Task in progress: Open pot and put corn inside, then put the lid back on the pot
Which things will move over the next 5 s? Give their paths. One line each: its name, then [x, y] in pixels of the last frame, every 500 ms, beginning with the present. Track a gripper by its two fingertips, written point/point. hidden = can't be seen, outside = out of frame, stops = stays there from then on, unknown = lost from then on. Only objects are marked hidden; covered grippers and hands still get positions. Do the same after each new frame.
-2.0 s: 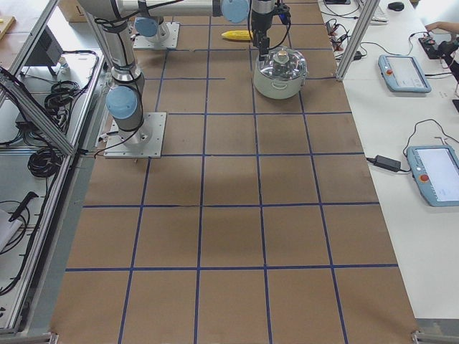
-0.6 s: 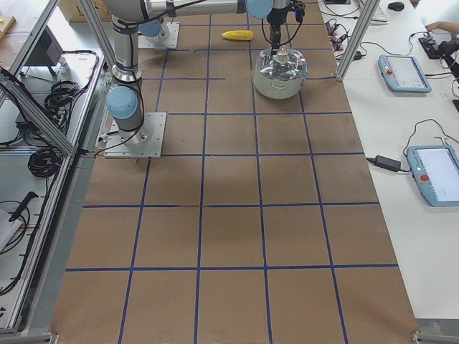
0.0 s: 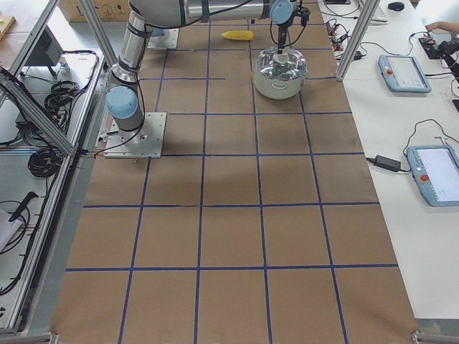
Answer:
glass pot lid: [282, 63] [282, 63] [282, 63] [284, 66] [289, 72] [293, 78] [296, 95] [295, 114] [294, 118] stops
yellow corn cob: [237, 35] [237, 35] [237, 35] [237, 35] [237, 35] [237, 35] [241, 27] [249, 20] [259, 27] [268, 33] hidden
robot's left gripper: [253, 14]/[253, 22] [250, 20]/[250, 28] [248, 25]/[247, 33] [245, 27]/[245, 35] [244, 28]/[243, 36] [244, 30]/[244, 36] [248, 27]/[248, 29] [255, 8]/[255, 10] [263, 11]/[264, 13] [278, 33]/[279, 34] [289, 46]/[290, 48]
robot's right gripper: [280, 42]/[280, 54] [282, 47]/[281, 59] [281, 50]/[281, 61] [281, 53]/[281, 59] [285, 46]/[285, 53] [291, 53]/[293, 60] [299, 87]/[302, 95] [295, 106]/[298, 115] [294, 111]/[297, 119] stops

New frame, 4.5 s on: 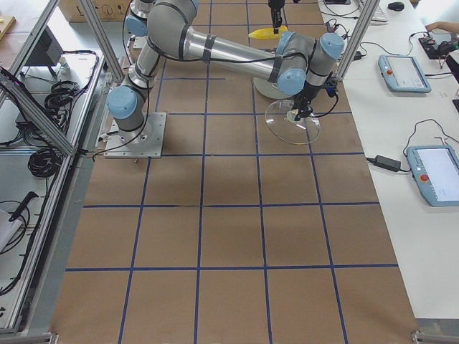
glass pot lid: [293, 122] [293, 121] [293, 121] [293, 119] [294, 108] [292, 94] [289, 79] [285, 65] stops
yellow corn cob: [268, 33] hidden hidden hidden [280, 70] stops
robot's left gripper: [277, 31]/[278, 33] [289, 46]/[290, 48] [287, 51]/[289, 56] [285, 40]/[287, 51] [272, 14]/[273, 24] outside/[257, 1] outside stops
robot's right gripper: [294, 111]/[297, 120] [294, 111]/[297, 120] [294, 111]/[297, 119] [295, 110]/[298, 118] [296, 101]/[299, 110] [292, 69]/[294, 76] [287, 52]/[287, 59] [285, 50]/[285, 57] stops

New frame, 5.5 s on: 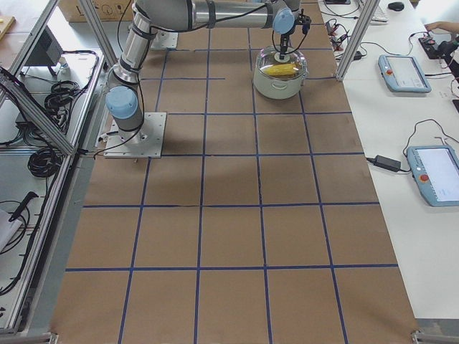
robot's right gripper: [282, 52]/[281, 58] [283, 52]/[282, 59] [289, 46]/[288, 59] [288, 47]/[289, 60] [272, 47]/[276, 62] [256, 48]/[259, 62] stops

